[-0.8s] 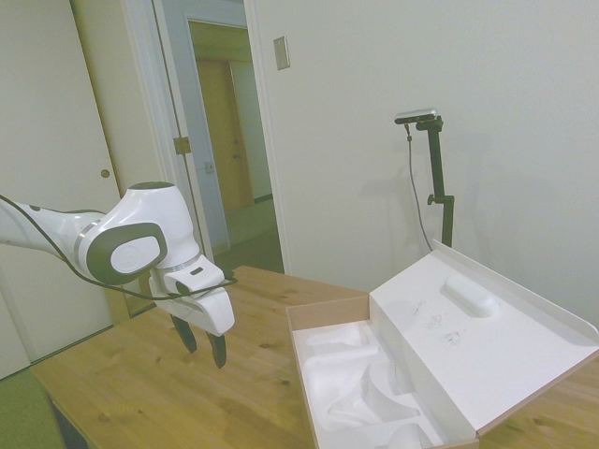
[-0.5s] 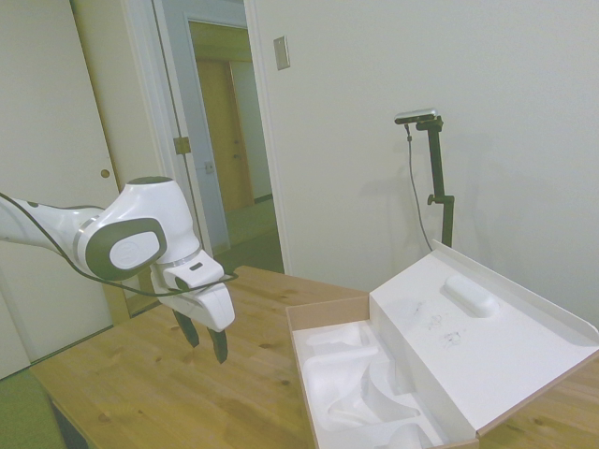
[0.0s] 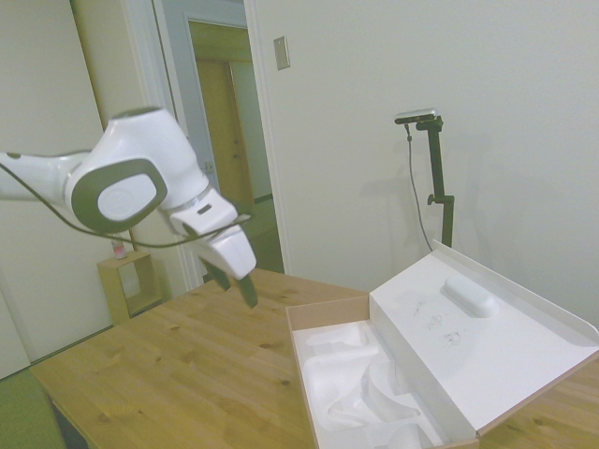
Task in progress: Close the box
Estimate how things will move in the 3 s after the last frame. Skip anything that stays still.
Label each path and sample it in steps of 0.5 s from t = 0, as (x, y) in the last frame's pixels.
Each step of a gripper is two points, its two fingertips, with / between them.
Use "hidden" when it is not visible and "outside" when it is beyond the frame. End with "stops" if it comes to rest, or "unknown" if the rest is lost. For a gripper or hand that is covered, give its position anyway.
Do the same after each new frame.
cardboard box with white interior and hinged lid: (431, 352) (431, 352) (431, 352) (431, 352) (431, 352) (403, 357) (372, 364)
gripper: (251, 300)/(227, 284) (373, 223)/(342, 206) (544, 235)/(496, 217) outside outside/(550, 285) (509, 288)/(475, 261) (331, 258)/(308, 238)

